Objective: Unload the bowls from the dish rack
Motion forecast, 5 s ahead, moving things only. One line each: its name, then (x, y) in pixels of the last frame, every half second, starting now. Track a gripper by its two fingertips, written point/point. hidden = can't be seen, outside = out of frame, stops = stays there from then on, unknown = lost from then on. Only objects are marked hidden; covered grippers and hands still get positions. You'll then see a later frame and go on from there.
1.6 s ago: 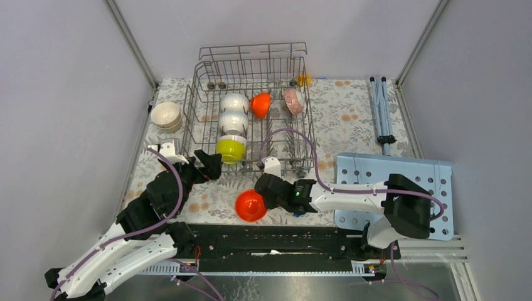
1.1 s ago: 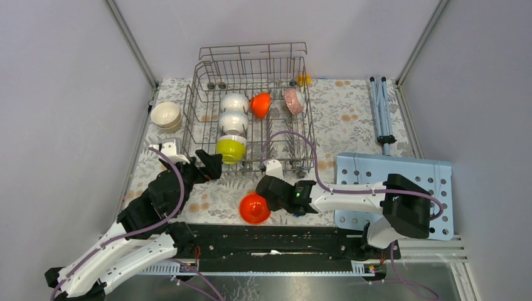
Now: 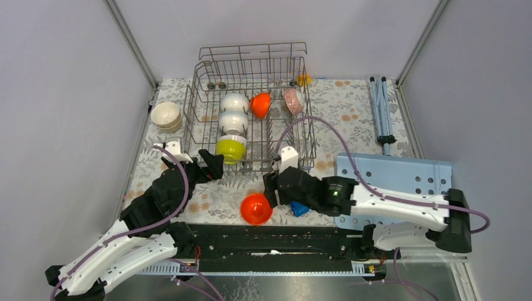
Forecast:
robot's left gripper: (198, 157)/(222, 155) (210, 150)/(236, 149) (211, 151)/(236, 152) (216, 153)/(241, 154) (214, 153)/(238, 152) (232, 137)/(257, 136) (270, 102)/(291, 98) (276, 93)/(294, 86) (280, 97)/(299, 92) (284, 100)/(304, 96) (284, 100)/(302, 96)
robot's right gripper: (265, 193)/(282, 184) (269, 115)/(287, 113) (273, 104)/(287, 108) (280, 93)/(298, 96) (281, 94)/(302, 92) (293, 96)/(314, 97) (320, 98)/(338, 106) (315, 92)/(331, 102) (313, 93)/(329, 103) stops

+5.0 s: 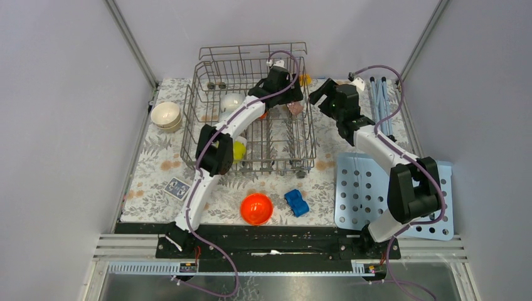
robot's left gripper: (284, 100)/(302, 96) (288, 101)/(303, 98) (288, 101)/(302, 98) (286, 102)/(301, 100) (283, 99)/(300, 97) (283, 93)/(299, 92) (279, 98)/(295, 95) (281, 100)/(295, 97) (282, 99)/(296, 96) (285, 101)/(294, 98) (287, 102)/(291, 100)
robot's right gripper: (312, 95)/(327, 105) (310, 97)/(325, 107) (310, 104)/(325, 113) (307, 105)/(323, 113) (305, 112)/(319, 117) (302, 117)/(314, 122) stops

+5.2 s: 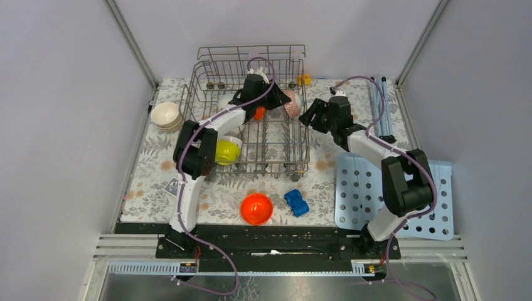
robot's left gripper: (287, 102)/(291, 100) (286, 101)/(289, 100) (285, 101)/(286, 100) (287, 101)/(288, 100) (287, 101)/(287, 101) (286, 100)/(286, 100) (290, 85)/(290, 85) (289, 87)/(289, 87) stops

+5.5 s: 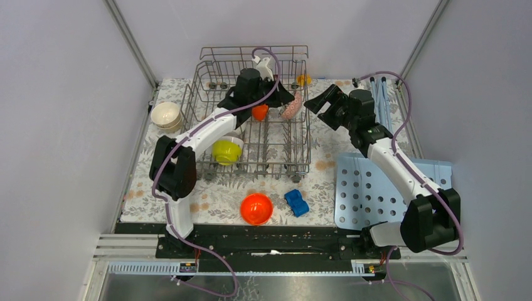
robot's left gripper: (294, 97)/(294, 97) (295, 99)/(295, 99) (296, 95)/(296, 95) (297, 99)/(297, 99) (298, 101)/(298, 101) (299, 101)/(299, 101) (302, 102)/(302, 102) (298, 99)/(304, 102) (288, 90)/(308, 100) (247, 96)/(269, 94) (248, 116)/(266, 112)
robot's right gripper: (306, 103)/(319, 114) (302, 100)/(316, 113) (299, 97)/(312, 113) (298, 95)/(310, 112) (296, 97)/(307, 115) (294, 97)/(304, 116) (293, 98)/(301, 113) (293, 98)/(300, 112) (293, 98)/(300, 112) (290, 101)/(294, 113) (293, 104)/(291, 111)

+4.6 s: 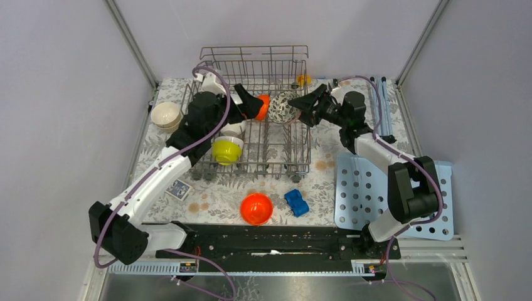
pink patterned bowl: (283, 108) (288, 110) (290, 117) (288, 122) (286, 127) (283, 132) (277, 134) (271, 136) (264, 137) (265, 141) (265, 146)
robot's left gripper: (243, 106)/(263, 101) (246, 114)/(265, 111) (264, 120)/(280, 124) (271, 123)/(278, 125) (275, 128)/(275, 128) (274, 129)/(274, 129) (257, 126)/(257, 126) (250, 130)/(250, 130) (251, 134)/(251, 134) (248, 139)/(251, 139) (246, 138)/(257, 138)
robot's right gripper: (289, 102)/(292, 112) (294, 105)/(291, 112) (296, 113)/(293, 119) (292, 121)/(291, 126) (291, 129)/(292, 134) (292, 130)/(300, 134) (294, 121)/(313, 120) (280, 134)/(292, 130) (278, 131)/(283, 130) (279, 137)/(279, 137) (281, 140)/(281, 140)

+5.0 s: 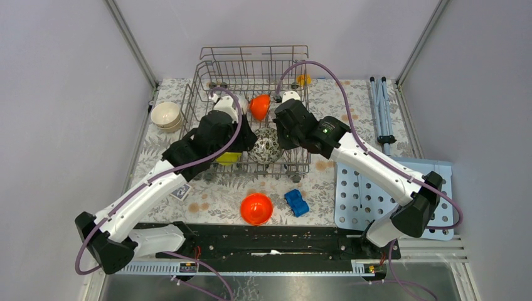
pink patterned bowl: (265, 146) (265, 146) (262, 145) (243, 139) (195, 133) (148, 127) (157, 148) stops
robot's left gripper: (246, 138)/(257, 138) (249, 141)/(255, 142) (252, 143)/(252, 143) (227, 134)/(227, 134) (157, 117)/(157, 117) (136, 142)/(136, 142) (149, 165)/(149, 165) (151, 164)/(151, 164) (155, 163)/(155, 163) (157, 174)/(159, 157) (139, 135)/(145, 110)
robot's right gripper: (281, 140)/(281, 140) (281, 140)/(281, 140) (280, 140)/(280, 140) (268, 140)/(293, 134) (278, 161)/(301, 156) (278, 167)/(299, 162) (280, 166)/(301, 159) (276, 168)/(297, 162) (275, 166)/(296, 161) (278, 167)/(299, 162) (281, 161)/(303, 155)

